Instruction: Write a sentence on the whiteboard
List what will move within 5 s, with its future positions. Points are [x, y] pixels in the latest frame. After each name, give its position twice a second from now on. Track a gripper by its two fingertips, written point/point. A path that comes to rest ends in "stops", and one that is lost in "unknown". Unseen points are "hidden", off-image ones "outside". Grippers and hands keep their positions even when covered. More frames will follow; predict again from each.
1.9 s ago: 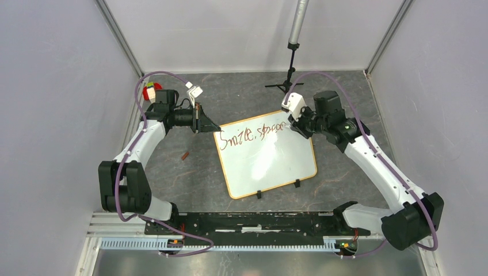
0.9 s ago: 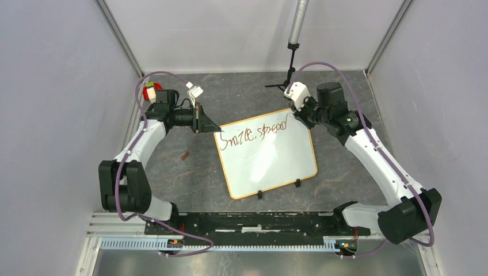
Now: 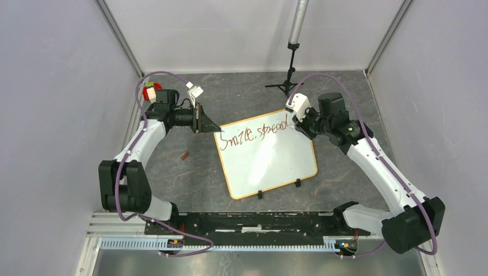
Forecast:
red whiteboard marker: [296, 127] [297, 129] [298, 127] [298, 125] [299, 124] [281, 144] [261, 166] [251, 171] [247, 167] stops
robot's left gripper: [221, 129]/[221, 129] [221, 129]/[221, 129] [221, 129]/[221, 129] [221, 129]/[221, 129] [221, 129]/[221, 129] [222, 129]/[222, 130] [221, 135]/[223, 137] [221, 139]/[222, 140] stops
robot's right gripper: [297, 127]/[298, 125] [298, 129]/[299, 127] [300, 126]/[301, 124] [301, 125]/[302, 124] [301, 122]/[302, 121] [276, 140]/[277, 139] [263, 167]/[263, 166] [251, 170]/[251, 168] [247, 165]/[247, 163] [246, 164]/[247, 162] [244, 162]/[245, 161]

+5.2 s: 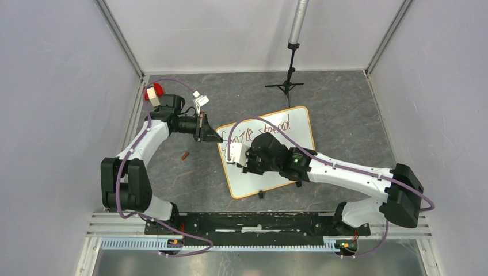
robot's right gripper: [243, 163]/[244, 162] [246, 166]/[246, 164] [248, 170]/[248, 168] [244, 167]/[244, 165] [250, 165]/[250, 163] [249, 166]/[249, 164] [250, 163]/[250, 161] [252, 168]/[252, 167] [254, 165]/[254, 163] [254, 161]/[254, 160] [257, 166]/[257, 164]

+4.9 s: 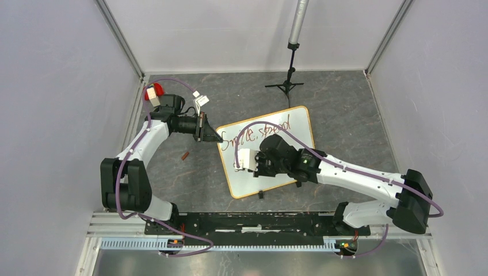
red whiteboard marker: [252, 170] [254, 167] [252, 167] [255, 171] [256, 170] [257, 168] [258, 168] [260, 168] [262, 165] stops
robot's right gripper: [256, 166]/[256, 164] [257, 162]/[257, 160] [256, 160]/[257, 159] [259, 167]/[259, 165] [259, 160]/[259, 158] [261, 160]/[262, 158] [263, 166]/[263, 164] [264, 165]/[264, 163] [266, 161]/[266, 160] [266, 161]/[266, 159] [264, 157]/[264, 156]

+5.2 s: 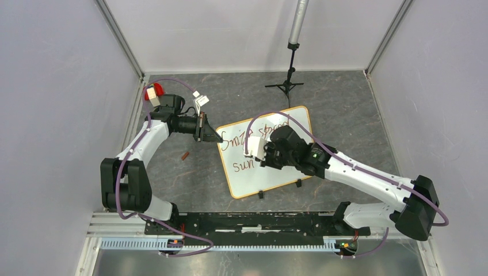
robot's right gripper: [263, 158]/[263, 156] [263, 160]/[264, 158] [265, 164]/[265, 162] [263, 160]/[264, 158] [267, 155]/[267, 153] [268, 166]/[268, 165] [268, 162]/[268, 161] [271, 156]/[271, 154] [272, 163]/[272, 162] [274, 159]/[274, 157] [273, 156]/[273, 154]

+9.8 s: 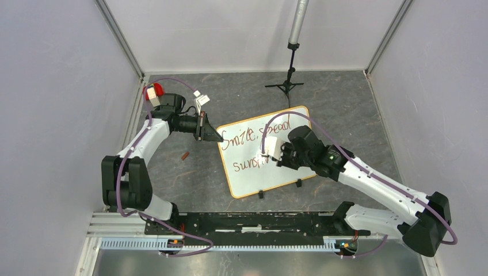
red whiteboard marker: [275, 160] [277, 161] [278, 159] [279, 157] [277, 156] [279, 159] [281, 161] [282, 160] [282, 156] [277, 144] [267, 134]
robot's left gripper: [223, 139]/[223, 140] [223, 139]/[223, 139] [223, 139]/[224, 139] [223, 139]/[224, 139] [223, 139]/[224, 139] [223, 139]/[224, 139] [223, 139]/[224, 139] [223, 139]/[224, 139] [223, 138]/[224, 140] [195, 113]/[202, 116] [174, 143]/[182, 148]
robot's right gripper: [280, 158]/[280, 156] [282, 159]/[282, 157] [283, 156]/[283, 155] [286, 153]/[286, 151] [282, 153]/[282, 151] [284, 160]/[284, 158] [288, 159]/[288, 158] [290, 156]/[290, 154] [285, 152]/[285, 151] [274, 140]/[275, 138] [264, 133]/[265, 131]

